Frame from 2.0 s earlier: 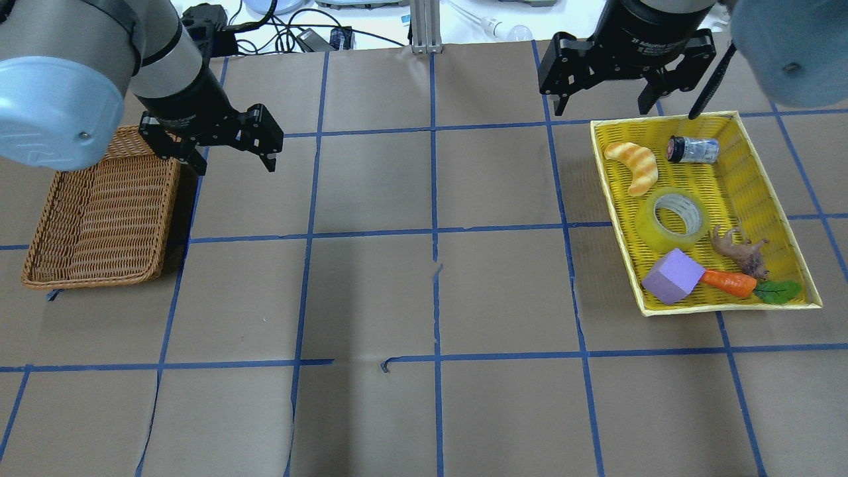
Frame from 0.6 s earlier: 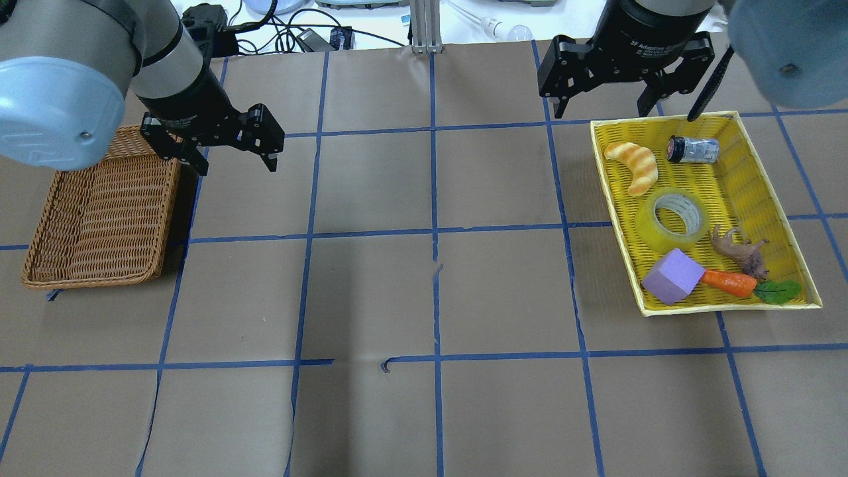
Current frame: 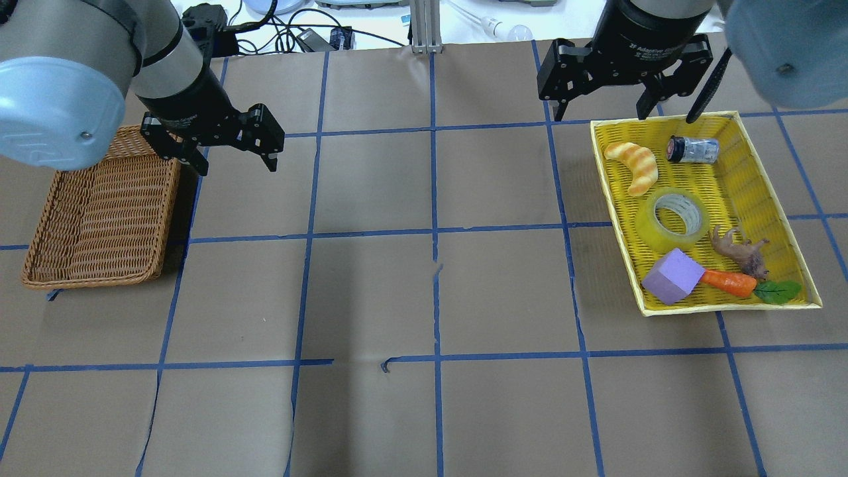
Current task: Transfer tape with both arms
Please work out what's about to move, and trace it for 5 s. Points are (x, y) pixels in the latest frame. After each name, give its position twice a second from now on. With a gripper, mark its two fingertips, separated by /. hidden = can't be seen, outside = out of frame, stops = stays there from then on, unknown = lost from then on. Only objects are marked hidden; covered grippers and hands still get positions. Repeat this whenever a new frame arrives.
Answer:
yellow tape roll: (672, 220) (672, 220) (672, 220) (672, 220) (672, 220) (672, 220) (677, 226) (663, 192) (625, 168) (507, 193) (432, 216)
robot's right gripper: (560, 114)/(637, 113) (563, 118)/(640, 116) (620, 108)/(694, 108) (693, 138)/(752, 137) (679, 200)/(726, 195) (684, 224)/(710, 220) (699, 220)/(709, 217) (711, 174)/(722, 172) (607, 158)/(618, 157) (492, 192)/(503, 192) (453, 214)/(463, 214)

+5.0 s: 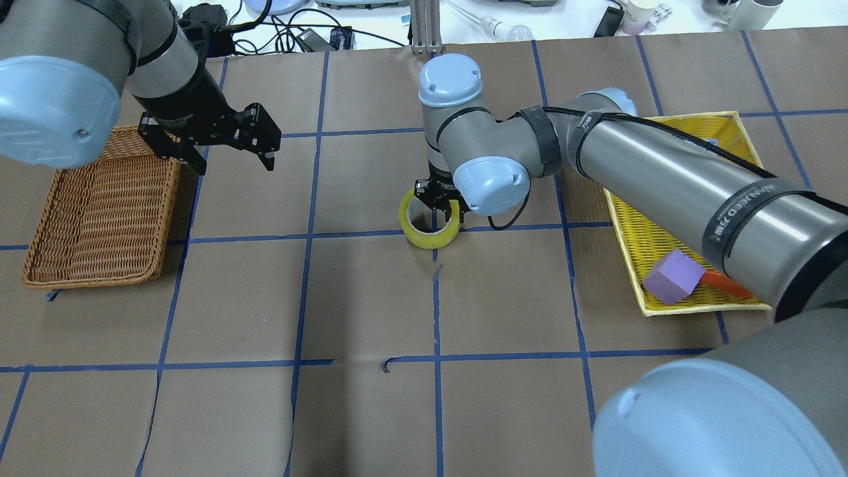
yellow tape roll: (429, 219) (432, 219) (435, 220) (435, 220) (435, 220) (435, 220) (435, 220) (435, 220) (436, 219) (413, 209) (356, 199)
robot's left gripper: (208, 170)/(269, 165) (209, 176)/(271, 171) (222, 181)/(284, 174) (303, 184)/(361, 173) (358, 199)/(410, 188) (381, 215)/(429, 207) (385, 227)/(430, 220) (392, 225)/(429, 220) (412, 224)/(422, 223) (380, 214)/(391, 212) (311, 197)/(322, 196)
robot's right gripper: (453, 215)/(463, 215) (443, 202)/(476, 204) (480, 154)/(538, 151) (568, 141)/(641, 133) (591, 119)/(665, 114) (585, 116)/(659, 113) stops

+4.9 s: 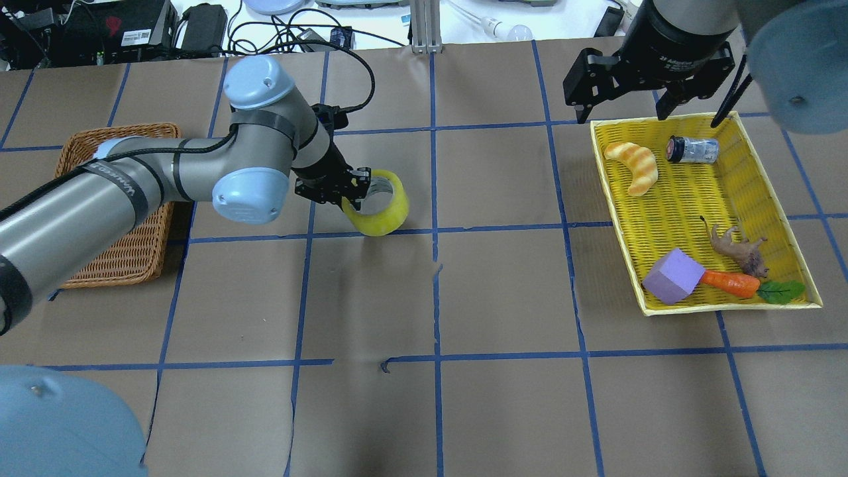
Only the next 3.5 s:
yellow tape roll: (375, 203) (279, 182) (220, 191) (168, 205) (116, 219) stops
robot's left gripper: (327, 202)/(338, 201) (224, 181)/(235, 180) (115, 193)/(126, 193) (79, 206)/(89, 207) (84, 211)/(94, 213) (59, 189)/(100, 195) (103, 158)/(154, 159) (163, 170)/(219, 167)

